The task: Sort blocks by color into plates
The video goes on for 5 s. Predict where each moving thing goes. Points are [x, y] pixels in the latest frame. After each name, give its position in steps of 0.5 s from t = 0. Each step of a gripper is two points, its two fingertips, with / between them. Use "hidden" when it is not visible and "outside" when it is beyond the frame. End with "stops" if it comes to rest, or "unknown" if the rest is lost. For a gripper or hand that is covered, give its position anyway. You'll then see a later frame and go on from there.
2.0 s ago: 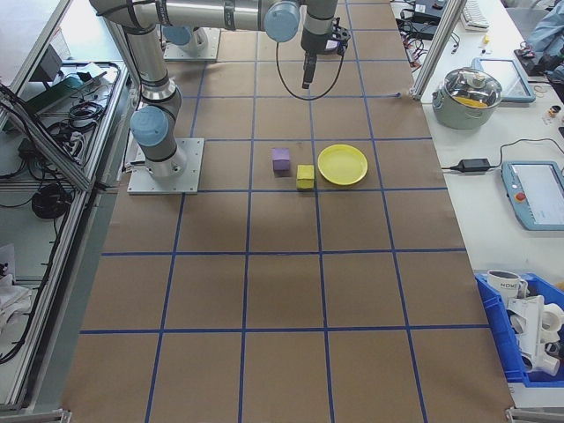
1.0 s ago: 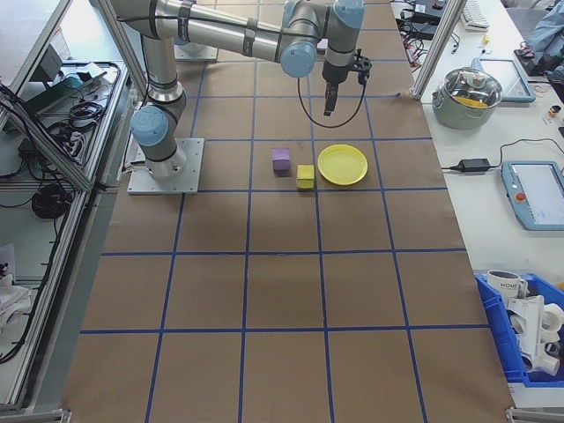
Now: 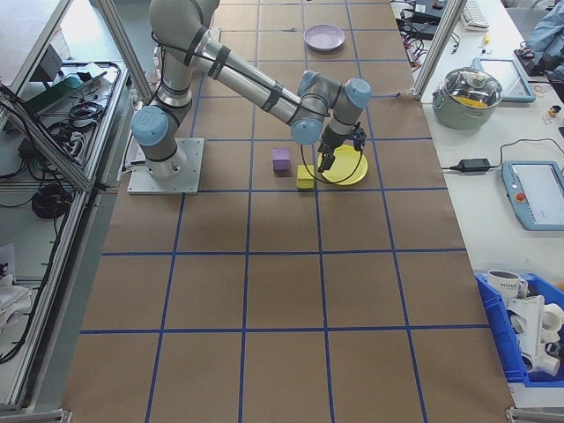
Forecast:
yellow block: [305, 177] [305, 177] [315, 169] [326, 162] [336, 155] [343, 160] [345, 161] stops
purple block: [281, 160] [281, 160] [281, 160] [281, 160] [281, 160] [281, 160] [281, 160] [281, 160] [281, 160] [281, 160] [285, 140]
robot's right gripper: [321, 152]/[320, 171] [308, 169]/[308, 179] [308, 171]/[308, 179] [317, 155]/[317, 164] [340, 146]/[341, 156] [344, 143]/[346, 161] [337, 136]/[338, 154] [298, 132]/[299, 150] [283, 144]/[284, 159] [279, 152]/[280, 161] [282, 139]/[283, 150]

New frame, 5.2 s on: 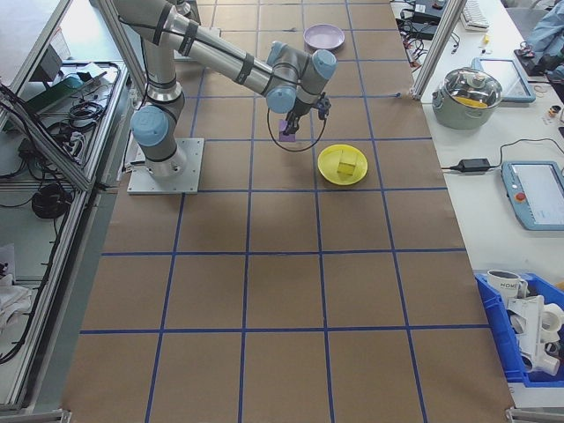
purple block: [287, 130] [290, 95] [293, 77] [295, 75] [298, 73] [299, 72] [299, 72] [299, 72] [299, 72] [299, 68] [299, 61]
robot's left gripper: outside outside outside outside/[310, 1] outside/[310, 10] [307, 22]/[301, 34] [302, 52]/[294, 63] [301, 58]/[291, 69] [301, 62]/[292, 73] [301, 71]/[296, 77] [299, 74]/[299, 74]
robot's right gripper: [287, 124]/[286, 136] [290, 83]/[288, 96] [290, 59]/[289, 74] [293, 53]/[291, 71] [310, 64]/[309, 82] [303, 73]/[301, 90] [298, 64]/[295, 80] [297, 58]/[293, 75] stops

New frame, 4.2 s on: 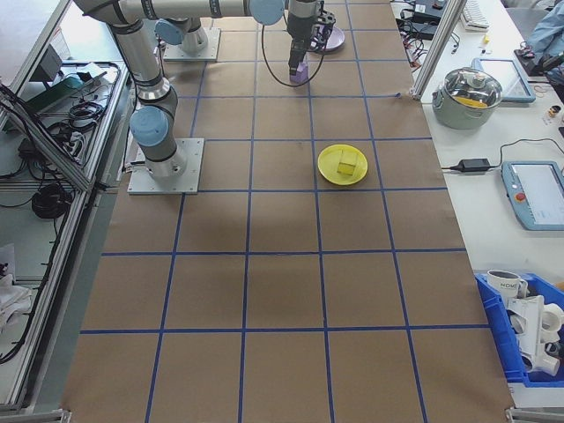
purple block: [299, 72] [299, 65] [299, 59] [300, 54] hidden hidden hidden [330, 38] stops
robot's left gripper: [302, 64]/[293, 75] [298, 75]/[298, 75] [298, 71]/[298, 71] [304, 42]/[304, 42] [319, 17]/[319, 17] [329, 19]/[329, 22] [330, 17]/[331, 29] [321, 9]/[323, 20] outside/[312, 2] outside/[304, 0] outside

